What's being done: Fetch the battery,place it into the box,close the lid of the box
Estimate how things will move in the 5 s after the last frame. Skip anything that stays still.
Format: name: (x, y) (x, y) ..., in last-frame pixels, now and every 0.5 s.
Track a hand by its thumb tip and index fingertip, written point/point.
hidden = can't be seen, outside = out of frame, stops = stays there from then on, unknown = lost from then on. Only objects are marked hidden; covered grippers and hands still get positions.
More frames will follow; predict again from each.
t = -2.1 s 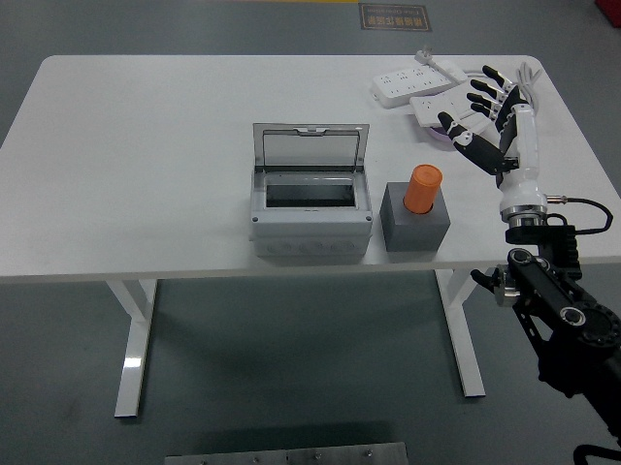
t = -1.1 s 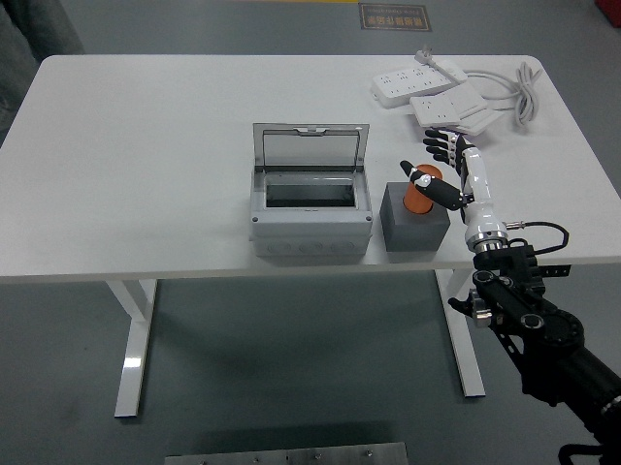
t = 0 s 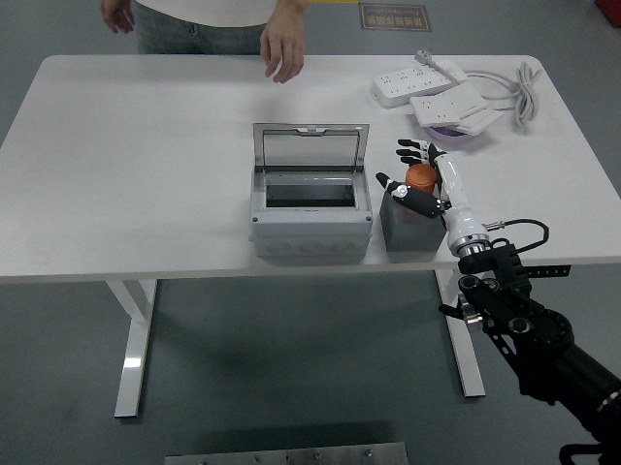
black and white robot hand: (378, 174)/(399, 141) (377, 175)/(396, 142) (385, 174)/(405, 140) (396, 175)/(418, 141) (390, 180)/(411, 147) (390, 182)/(409, 150) (397, 182)/(408, 155) (403, 179)/(403, 165) (406, 176)/(404, 164) stops
human hand on the left: (133, 23)/(127, 32) (184, 4)/(181, 10) outside outside outside outside outside outside outside outside outside
human hand on the right: (265, 60)/(268, 76) (290, 129)/(286, 155) (289, 131)/(282, 161) stops

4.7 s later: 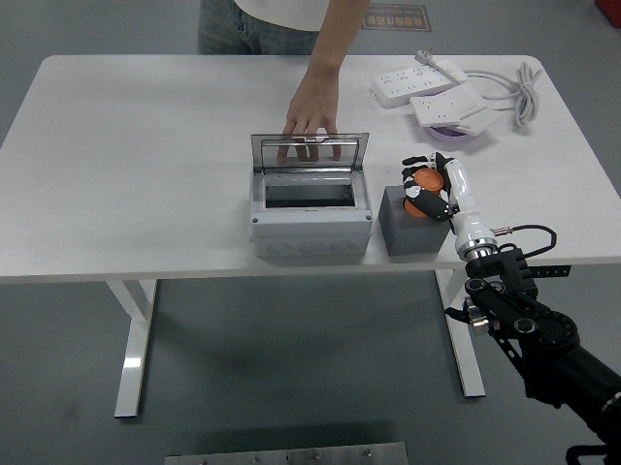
orange cylindrical battery: (422, 194) (421, 196) (421, 196) (422, 197) (426, 192) (432, 176) (420, 135) (405, 139) (388, 154) (359, 171) (327, 187)
black and white robot hand: (406, 173)/(403, 163) (404, 175)/(400, 167) (404, 175)/(400, 167) (404, 173)/(400, 167) (407, 167)/(403, 159) (412, 151)/(408, 141) (393, 112)/(386, 105) (370, 130)/(364, 123) (351, 148)/(344, 141) (321, 165)/(315, 158) (288, 185)/(280, 178)

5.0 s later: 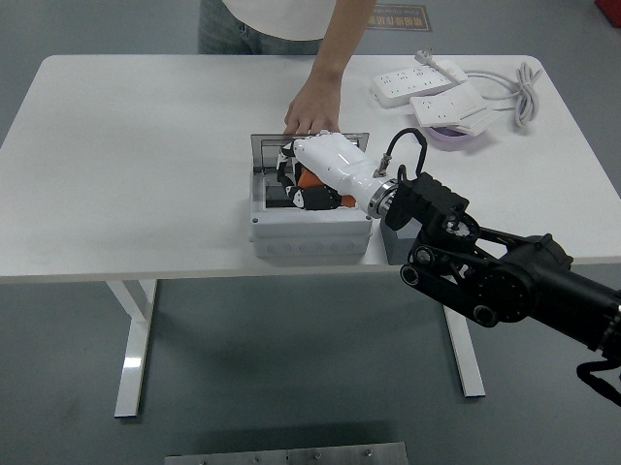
orange cylindrical battery: (327, 187) (331, 172) (321, 172) (318, 177) (322, 178) (328, 178) (330, 176) (331, 173) (329, 178) stops
black and white robot hand: (288, 185)/(280, 178) (294, 168)/(287, 161) (283, 165)/(275, 159) (279, 173)/(272, 164) (284, 172)/(278, 165) (291, 170)/(284, 162) stops
human hand on the right: (287, 129)/(283, 160) (287, 129)/(283, 160) (287, 129)/(282, 160) (287, 129)/(282, 160) (287, 129)/(282, 160) (287, 129)/(282, 160) (287, 128)/(282, 160) (287, 128)/(282, 160) (287, 126)/(282, 159) (282, 120)/(280, 152) (270, 119)/(273, 142)

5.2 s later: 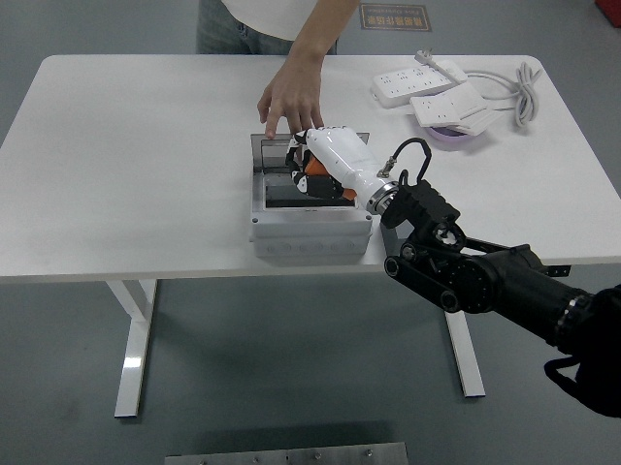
orange cylindrical battery: (330, 180) (328, 185) (324, 196) (312, 206) (305, 211) hidden hidden hidden hidden hidden hidden
transparent hinged box lid: (309, 152) (309, 149) (309, 148) (309, 148) (309, 148) (309, 148) (309, 148) (309, 148) (309, 153) (309, 159) (311, 169)
black and white robot hand: (294, 170)/(288, 162) (278, 181)/(289, 163) (275, 179)/(287, 161) (283, 170)/(296, 149) (295, 150)/(310, 130) (310, 118)/(332, 98) (309, 104)/(333, 87) (289, 123)/(313, 101) (279, 145)/(302, 119) (279, 151)/(303, 126) (280, 159)/(304, 139)
human hand on the right: (263, 121)/(270, 138) (267, 119)/(269, 131) (267, 118)/(268, 131) (267, 117)/(268, 131) (275, 118)/(263, 142) (281, 121)/(284, 156) (282, 122)/(289, 159) (282, 123)/(289, 159) (282, 124)/(288, 155) (282, 127)/(284, 153) (287, 136)/(290, 161)

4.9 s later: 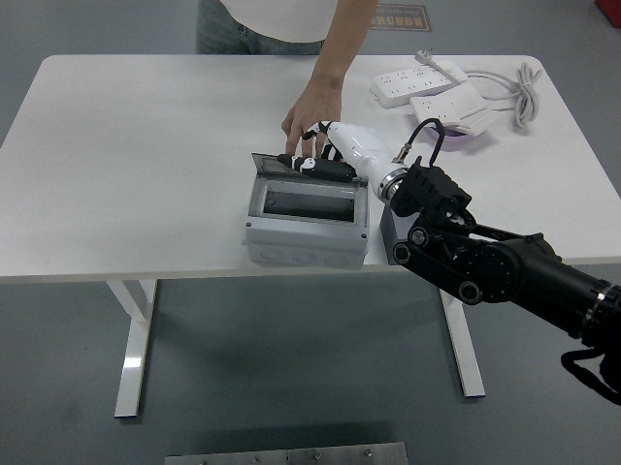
black and white robot hand: (278, 158)/(303, 138) (284, 162)/(310, 145) (284, 164)/(310, 147) (286, 164)/(313, 148) (287, 167)/(312, 150) (293, 161)/(319, 148) (296, 151)/(323, 140) (297, 149)/(325, 139) (296, 157)/(326, 146) (294, 158)/(325, 146) (294, 165)/(324, 153)
human hand on the left: outside outside outside outside (176, 33)/(170, 37) (267, 159)/(251, 186) (268, 158)/(251, 189) stops
human hand on the right: (287, 135)/(290, 160) (286, 140)/(289, 164) (286, 141)/(289, 166) (286, 142)/(289, 166) (286, 143)/(289, 166) (285, 144)/(289, 164) (284, 146)/(289, 164) (293, 148)/(304, 168) (334, 150)/(366, 185) (347, 154)/(371, 189) (352, 156)/(373, 191)

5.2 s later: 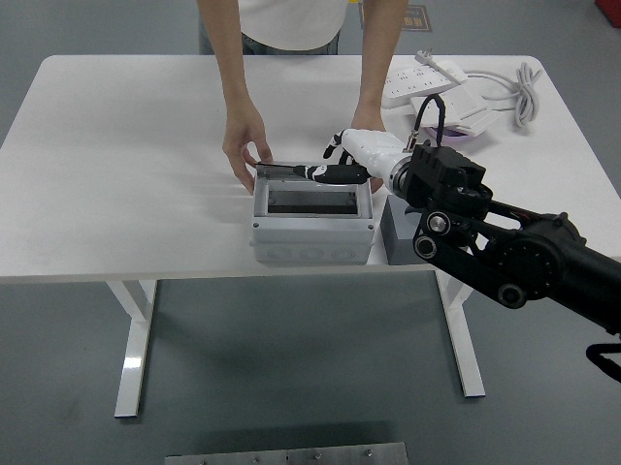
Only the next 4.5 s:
transparent hinged box lid: (312, 170) (312, 181) (312, 194) stops
black and white robot hand: (294, 170)/(324, 157) (294, 177)/(324, 168) (288, 182)/(319, 171) (335, 141)/(359, 136) (460, 49)/(447, 65) (577, 26)/(541, 36) (514, 86)/(513, 71) (508, 76)/(535, 40) (501, 76)/(544, 33) (501, 71)/(551, 28)
human hand on the right: (352, 157)/(373, 192) (352, 157)/(373, 192) (353, 157)/(373, 191) (192, 73)/(208, 87) outside outside outside outside outside outside

